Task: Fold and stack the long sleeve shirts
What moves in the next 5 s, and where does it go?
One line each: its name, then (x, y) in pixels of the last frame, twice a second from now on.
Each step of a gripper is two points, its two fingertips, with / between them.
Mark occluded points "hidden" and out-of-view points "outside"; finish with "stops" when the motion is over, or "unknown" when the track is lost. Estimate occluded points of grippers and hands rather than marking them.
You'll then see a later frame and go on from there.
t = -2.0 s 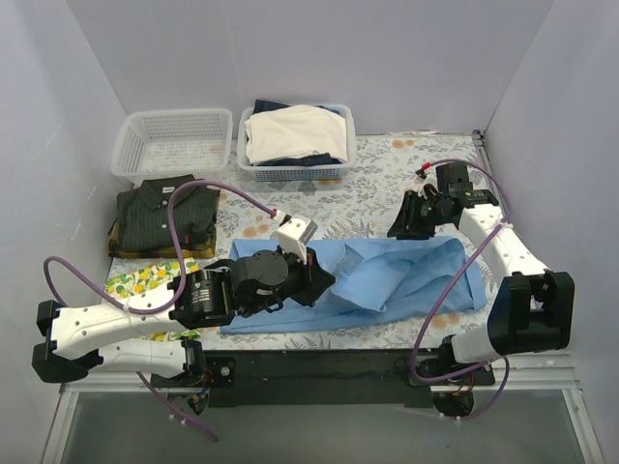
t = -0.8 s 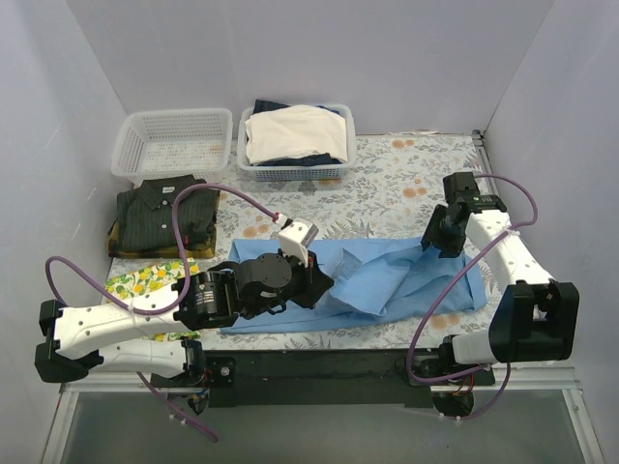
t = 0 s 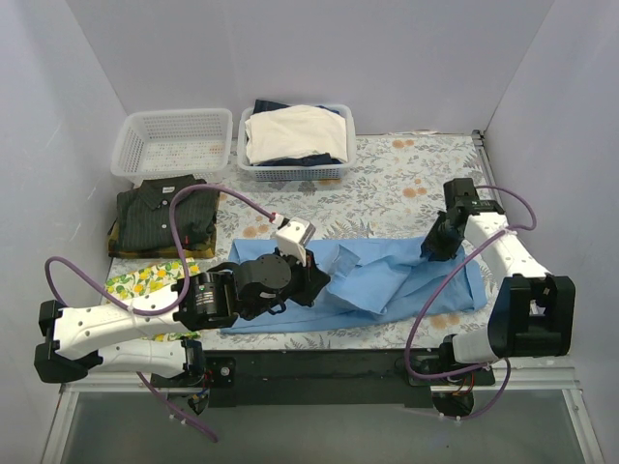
robot's left gripper: (328, 275)/(331, 276) (310, 246)/(313, 247) (308, 226)/(311, 228) (272, 259)/(274, 259) (237, 284)/(269, 278) (253, 285)/(277, 271) (266, 288)/(285, 282) (271, 295)/(273, 294) (265, 268)/(267, 267) (259, 240)/(261, 240) (248, 250)/(250, 249)
robot's right gripper: (424, 254)/(430, 258) (444, 267)/(444, 267) (446, 263)/(446, 263) (445, 268)/(445, 268) (443, 268)/(443, 268) (442, 269)/(442, 269) (441, 268)/(441, 268) (441, 269)/(441, 269) (441, 269)/(441, 269) (435, 261)/(448, 272) (435, 255)/(449, 266)

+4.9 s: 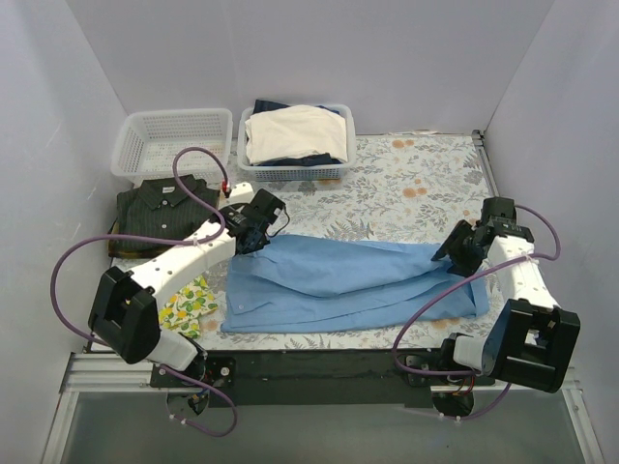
light blue long sleeve shirt: (352, 284) (352, 285) (352, 285) (352, 285) (354, 285) (356, 285) (356, 285) (359, 278) (358, 248) (339, 230) (339, 230)
robot's left gripper: (248, 243)/(250, 243) (253, 258)/(258, 257) (236, 251)/(260, 247) (259, 246)/(283, 242) (255, 256)/(280, 254) (265, 253)/(293, 255) (372, 261)/(392, 278) (386, 262)/(406, 279) (368, 204)/(393, 209) (354, 189)/(380, 197) (277, 199)/(313, 200)
robot's right gripper: (435, 258)/(449, 269) (448, 249)/(463, 260) (435, 247)/(450, 255) (422, 256)/(434, 262) (435, 265)/(445, 271) (447, 235)/(456, 242) (468, 218)/(479, 227) (470, 226)/(481, 236) (465, 228)/(476, 237) (395, 242)/(408, 246) (325, 261)/(337, 259)

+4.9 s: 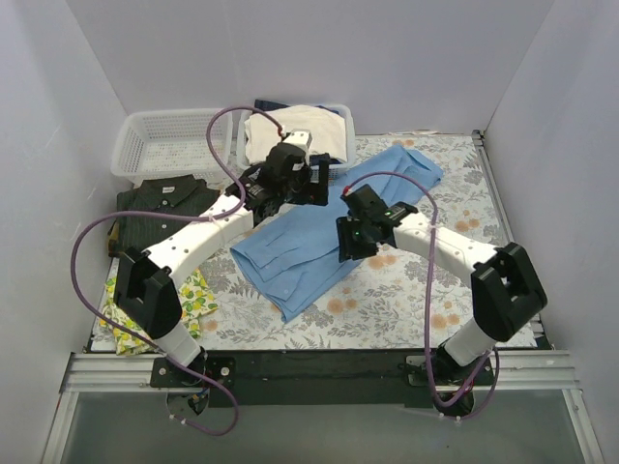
light blue long sleeve shirt: (339, 230) (341, 232) (357, 243) (368, 251) (368, 251) (368, 251) (366, 251) (365, 251) (359, 251) (362, 237) (370, 217)
robot's left gripper: (292, 188)/(327, 191) (248, 201)/(283, 194) (255, 215)/(289, 208) (268, 253)/(299, 250) (274, 290)/(302, 282) (281, 296)/(306, 288) (290, 303)/(304, 300) (296, 308)/(297, 308) (294, 320)/(296, 320) (310, 276)/(312, 275) (329, 239)/(331, 238)
robot's right gripper: (340, 259)/(352, 257) (308, 278)/(318, 275) (345, 290)/(356, 289) (373, 290)/(388, 291) (384, 296)/(406, 300) (378, 322)/(399, 331) (369, 327)/(381, 336) (379, 335)/(379, 335) (388, 328)/(388, 328) (389, 307)/(389, 307) (401, 269)/(401, 269)

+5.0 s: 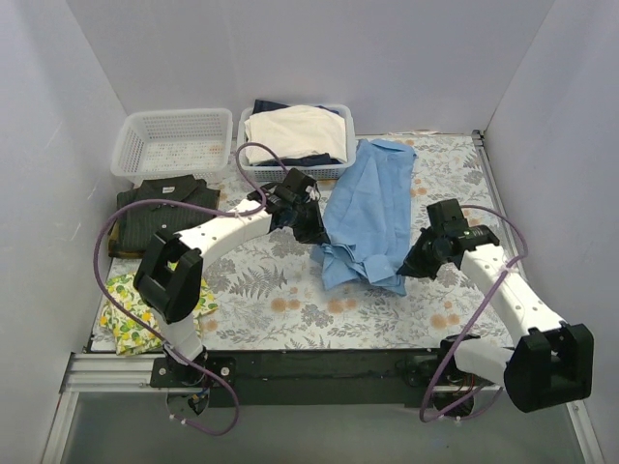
light blue long sleeve shirt: (370, 218) (371, 211) (371, 211) (371, 211) (371, 211) (369, 219) (365, 230) (364, 235) stops
robot's left gripper: (327, 242)/(329, 241) (334, 215)/(346, 211) (320, 187)/(341, 180) (314, 218)/(334, 215) (320, 238)/(342, 236) (299, 234)/(325, 230) (258, 258)/(289, 246) (275, 268)/(303, 255) (285, 274)/(310, 257) (298, 264)/(317, 248) (300, 264)/(314, 251)
robot's right gripper: (401, 271)/(401, 271) (404, 244)/(407, 246) (409, 205)/(422, 216) (408, 226)/(422, 233) (394, 259)/(407, 263) (369, 283)/(380, 284) (314, 276)/(325, 272) (366, 232)/(380, 230) (357, 231)/(369, 229) (357, 220)/(357, 220) (359, 211)/(359, 211)

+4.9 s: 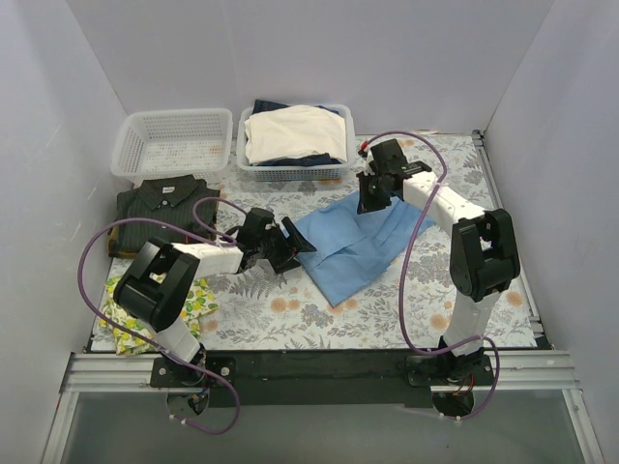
light blue long sleeve shirt: (364, 235) (361, 237) (344, 240) (341, 236) (358, 256) (359, 256) (359, 256) (362, 254) (357, 257) (352, 261) (352, 261)
robot's left gripper: (299, 264)/(315, 250) (309, 263)/(310, 261) (285, 257)/(287, 256) (269, 243)/(284, 238) (252, 249)/(274, 240) (299, 268)/(320, 261) (299, 277)/(321, 272) (303, 282)/(306, 281) (288, 284)/(310, 280) (255, 270)/(278, 262) (276, 256)/(286, 251)
robot's right gripper: (359, 211)/(359, 211) (361, 217)/(361, 217) (378, 228)/(378, 228) (382, 241)/(382, 241) (386, 274)/(387, 274) (349, 226)/(354, 226) (341, 231)/(345, 231) (356, 211)/(359, 212) (357, 234)/(366, 234) (359, 247)/(368, 247) (359, 248)/(368, 248)

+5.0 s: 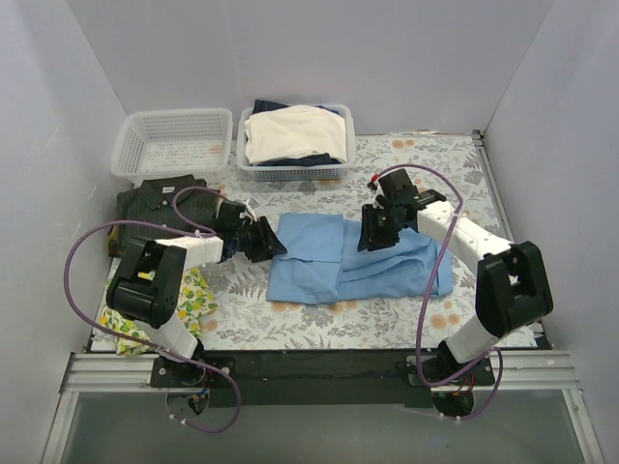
light blue long sleeve shirt: (352, 261) (353, 261) (339, 258) (326, 251) (317, 245) (310, 242) (310, 244) (315, 251) (320, 252) (329, 258) (338, 267)
robot's left gripper: (277, 256)/(286, 251) (277, 255)/(279, 254) (267, 244)/(269, 243) (263, 227)/(265, 226) (254, 220)/(257, 219) (251, 213)/(253, 212) (251, 208)/(253, 207) (265, 212)/(267, 211) (273, 212)/(276, 211) (296, 216)/(298, 216) (340, 248)/(342, 248)
robot's right gripper: (359, 248)/(367, 248) (341, 251)/(346, 250) (333, 259)/(333, 259) (339, 244)/(339, 243) (366, 245)/(368, 245) (373, 274)/(374, 274) (367, 279)/(368, 279) (368, 269)/(378, 268) (395, 285)/(407, 286) (388, 286)/(397, 286) (384, 278)/(392, 279)

